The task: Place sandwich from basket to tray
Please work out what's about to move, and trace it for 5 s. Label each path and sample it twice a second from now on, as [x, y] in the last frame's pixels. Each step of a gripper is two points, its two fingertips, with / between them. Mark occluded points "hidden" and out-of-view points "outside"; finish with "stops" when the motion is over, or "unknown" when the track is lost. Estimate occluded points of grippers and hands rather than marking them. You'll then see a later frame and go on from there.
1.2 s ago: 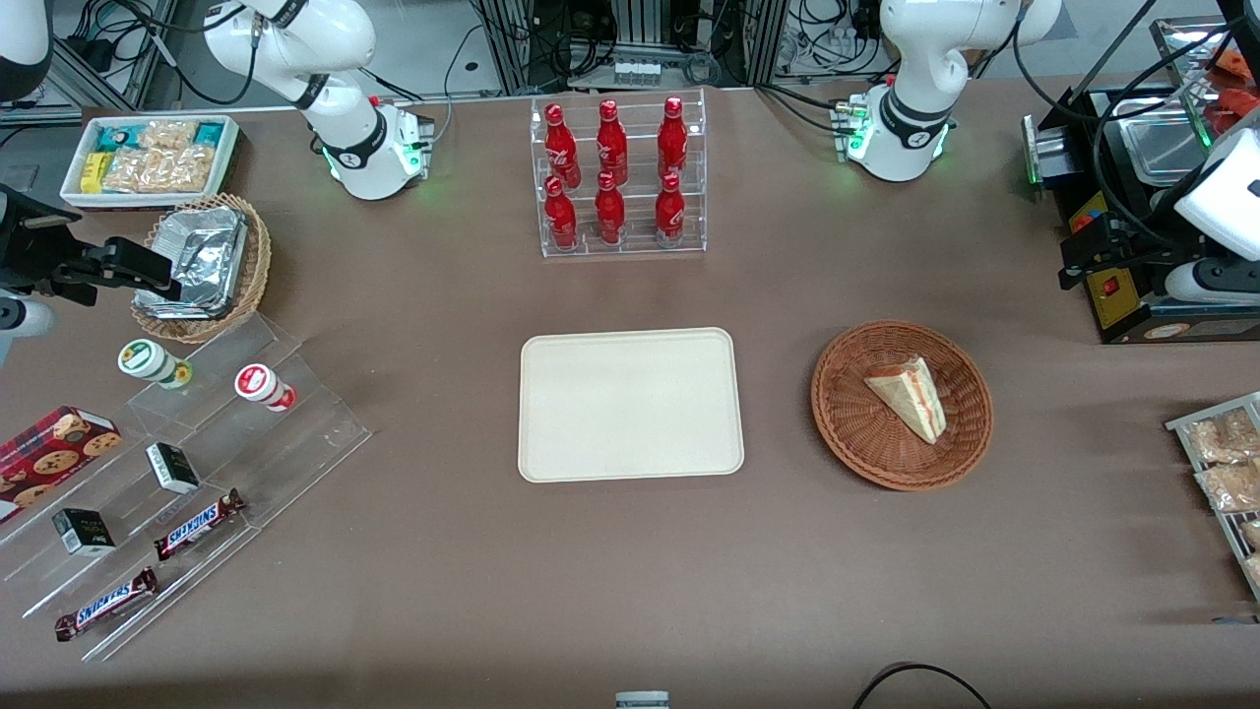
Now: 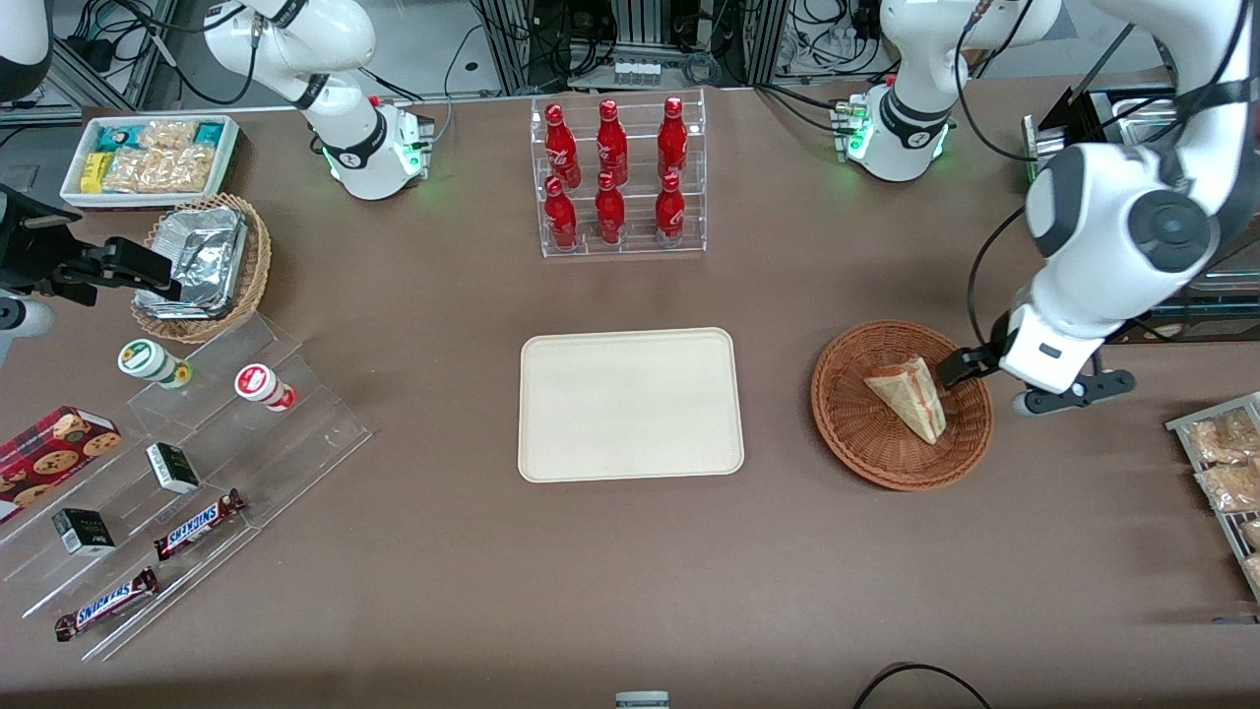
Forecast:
triangular sandwich: [910, 396] [910, 396] [910, 396] [919, 402] [903, 412] [781, 404] [675, 398] [633, 396] stops
gripper: [950, 383]/[1010, 369] [907, 388]/[952, 360] [891, 396]/[934, 369] [899, 393]/[923, 378] [933, 393]/[945, 387] [762, 368]/[773, 367] [652, 378]/[662, 378] [626, 380]/[635, 381] [624, 379]/[635, 381] [603, 370]/[648, 374] [607, 361]/[666, 360]

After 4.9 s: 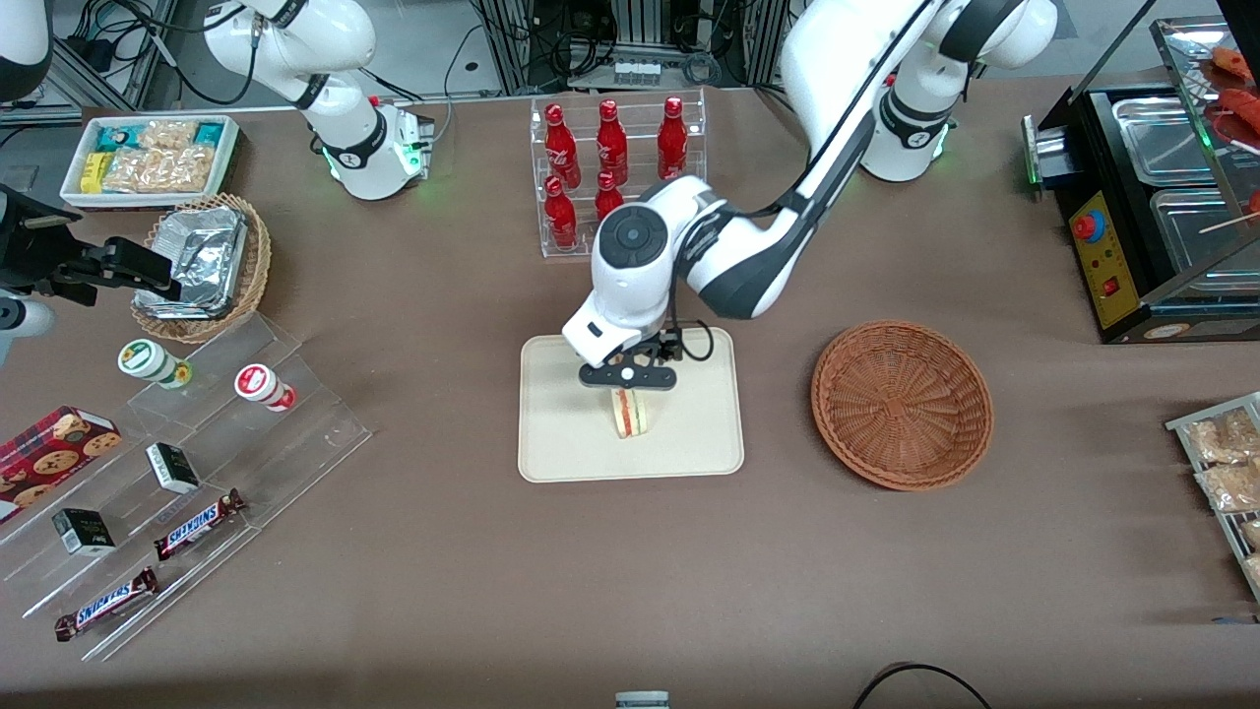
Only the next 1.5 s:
gripper: [601, 362]/[658, 364] [686, 358]/[752, 343] [854, 367]/[926, 350] [988, 349]/[1065, 343]

